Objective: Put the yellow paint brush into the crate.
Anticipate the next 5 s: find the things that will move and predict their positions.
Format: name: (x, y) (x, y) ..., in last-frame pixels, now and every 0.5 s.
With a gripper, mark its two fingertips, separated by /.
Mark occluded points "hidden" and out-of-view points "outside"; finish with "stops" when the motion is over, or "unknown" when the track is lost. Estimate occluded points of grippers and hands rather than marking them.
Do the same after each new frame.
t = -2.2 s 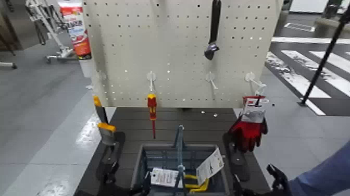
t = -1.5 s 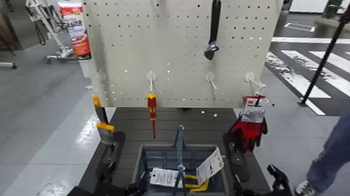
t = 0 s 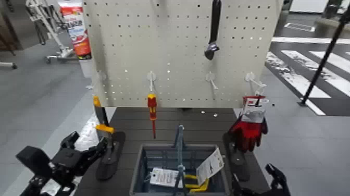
yellow and grey paint brush: (103, 123) (103, 123) (103, 123) (102, 123) (105, 125) (108, 126) (109, 126) (104, 120) (103, 114) (118, 117) (135, 124)
robot's left gripper: (78, 136)/(105, 141) (78, 128)/(102, 133) (86, 121)/(109, 126) (96, 117)/(117, 124) (106, 113)/(118, 117) (112, 114)/(113, 114) (112, 114)/(113, 114) (108, 110)/(109, 110) (105, 100)/(105, 100) (121, 104)/(122, 104) (140, 112)/(141, 112)

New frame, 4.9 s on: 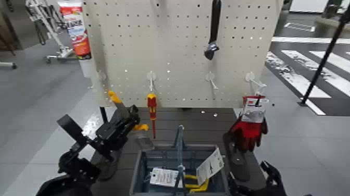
yellow and grey paint brush: (133, 123) (145, 130) (155, 138) (160, 146) (163, 153) (172, 166) (185, 178) stops
robot's left gripper: (136, 110)/(137, 110) (150, 118)/(150, 118) (159, 126)/(160, 126) (165, 134)/(165, 134) (168, 142)/(169, 142) (163, 146)/(172, 148) (156, 147)/(172, 151) (146, 139)/(167, 147) (123, 149)/(151, 158) (114, 163)/(146, 173) (113, 166)/(145, 177)
robot's right gripper: (231, 177)/(263, 166) (231, 178)/(263, 166) (230, 178)/(262, 166) (230, 178)/(262, 166) (230, 178)/(262, 166) (230, 178)/(263, 166) (230, 178)/(263, 166) (231, 178)/(263, 166) (234, 178)/(266, 165) (239, 180)/(273, 168) (239, 182)/(272, 169)

